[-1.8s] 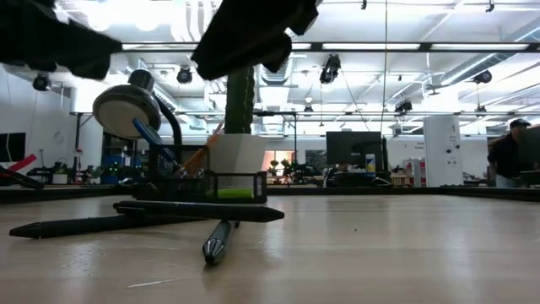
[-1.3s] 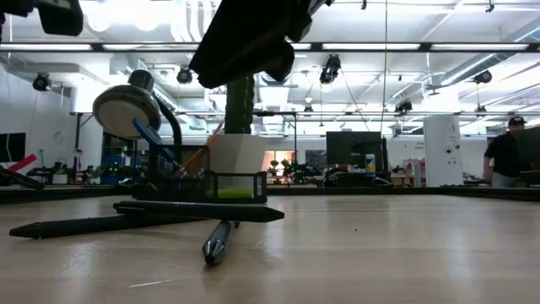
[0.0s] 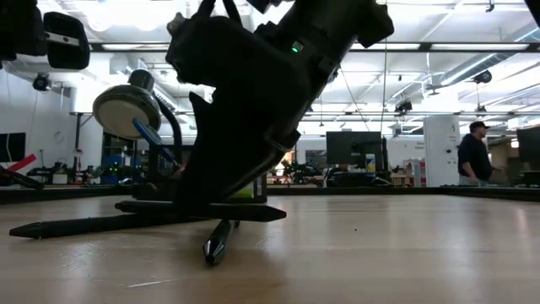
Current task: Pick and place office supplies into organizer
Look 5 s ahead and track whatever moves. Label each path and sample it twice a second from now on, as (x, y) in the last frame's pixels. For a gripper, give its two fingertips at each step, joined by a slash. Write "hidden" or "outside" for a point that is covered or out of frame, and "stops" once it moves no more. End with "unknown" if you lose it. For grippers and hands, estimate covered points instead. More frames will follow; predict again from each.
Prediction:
black pen: (201, 210) (200, 210) (200, 209) (184, 208) (177, 129) (187, 79) (207, 46) (185, 57) (184, 81) (186, 90) (187, 100)
robot's left gripper: (27, 10)/(8, 4) (27, 11)/(8, 5) (27, 14)/(8, 8) (27, 14)/(8, 8) (27, 14)/(8, 8) (27, 17)/(8, 12) (29, 17)/(10, 11) (29, 14)/(10, 9) (43, 21)/(26, 16) stops
robot's right gripper: (181, 218)/(197, 215) (181, 219)/(197, 216) (188, 220)/(196, 218) (188, 216)/(190, 216) (177, 139)/(179, 140) (187, 84)/(189, 85) (201, 46)/(202, 48) (181, 55)/(182, 56) (180, 80)/(181, 81) (183, 90)/(184, 90) (186, 98)/(188, 99)

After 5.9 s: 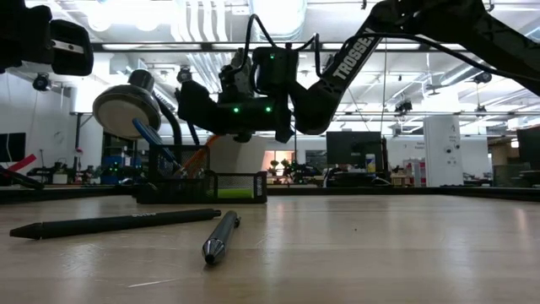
black pen: (188, 117) (187, 126) (185, 133) (184, 134) (183, 133) (177, 145) (170, 156) stops
robot's right gripper: (185, 116)/(186, 117) (181, 126)/(182, 127) (183, 135)/(184, 136) (183, 132)/(184, 132) (181, 131)/(183, 131) (177, 129)/(180, 130) (176, 127)/(181, 128) (151, 87)/(156, 90) (168, 55)/(170, 57) (191, 50)/(180, 53) (163, 61)/(147, 64)

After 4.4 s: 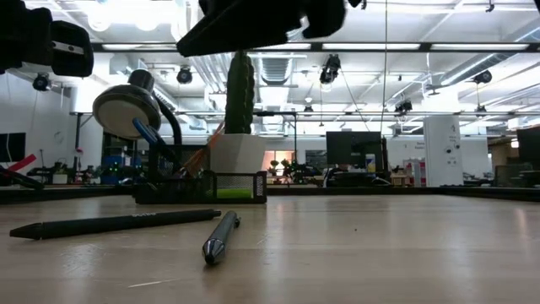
robot's right gripper: (189, 53)/(180, 55) (169, 51)/(155, 55) (153, 132)/(137, 131) (175, 174)/(162, 171) (173, 199)/(160, 193) (185, 216)/(172, 210) (180, 212)/(169, 207) (224, 190)/(202, 187) (249, 208)/(219, 202) (251, 238)/(220, 232) (236, 237)/(229, 236)

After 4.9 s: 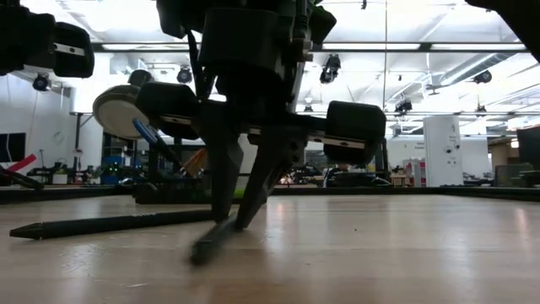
black pen with glossy tip: (217, 236) (210, 229) (182, 170) (153, 111) (160, 57) (169, 10) (163, 0) hidden hidden hidden hidden
robot's left gripper: (47, 35)/(31, 31) (47, 35)/(31, 31) (47, 34)/(31, 31) (47, 34)/(31, 30) (70, 28)/(57, 24) outside outside outside outside outside outside
robot's right gripper: (242, 238)/(229, 235) (246, 225)/(244, 224) (200, 123)/(199, 123) (167, 109)/(166, 109) (171, 66)/(171, 66) (164, 4)/(164, 4) outside outside outside outside outside

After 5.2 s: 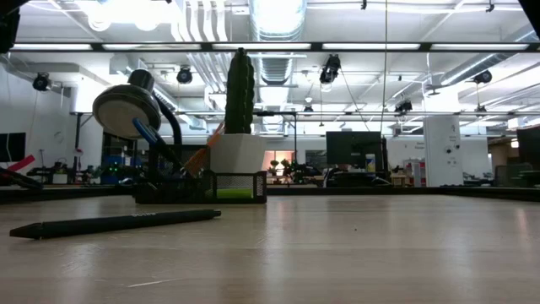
black pen with glossy tip: hidden (165, 0) (160, 0) (164, 13) (176, 24) (188, 53) (194, 81) (193, 110) (191, 123) (190, 126) (190, 129)
robot's left gripper: outside outside outside outside outside (195, 26)/(197, 27) (202, 66)/(204, 66) (198, 91)/(200, 92) (197, 106)/(198, 106) (196, 107)/(199, 108) (196, 110)/(198, 111)
robot's right gripper: outside outside (215, 62)/(214, 64) (294, 34)/(294, 35) (328, 58)/(329, 58) (321, 75)/(322, 74) (321, 82)/(323, 81) (322, 85)/(323, 85) stops

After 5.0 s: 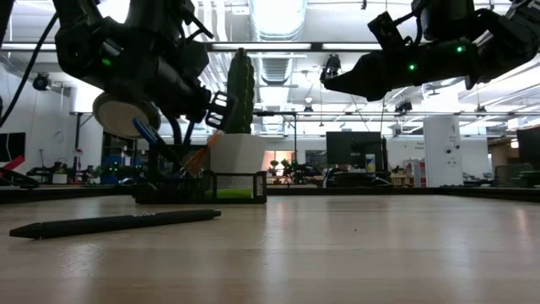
robot's left gripper: (196, 110)/(198, 111) (196, 109)/(199, 110) (196, 110)/(199, 111) (195, 113)/(197, 114) (194, 113)/(197, 115) (190, 111)/(202, 117) (195, 105)/(207, 111) (204, 87)/(215, 95) (216, 23)/(228, 30) outside outside

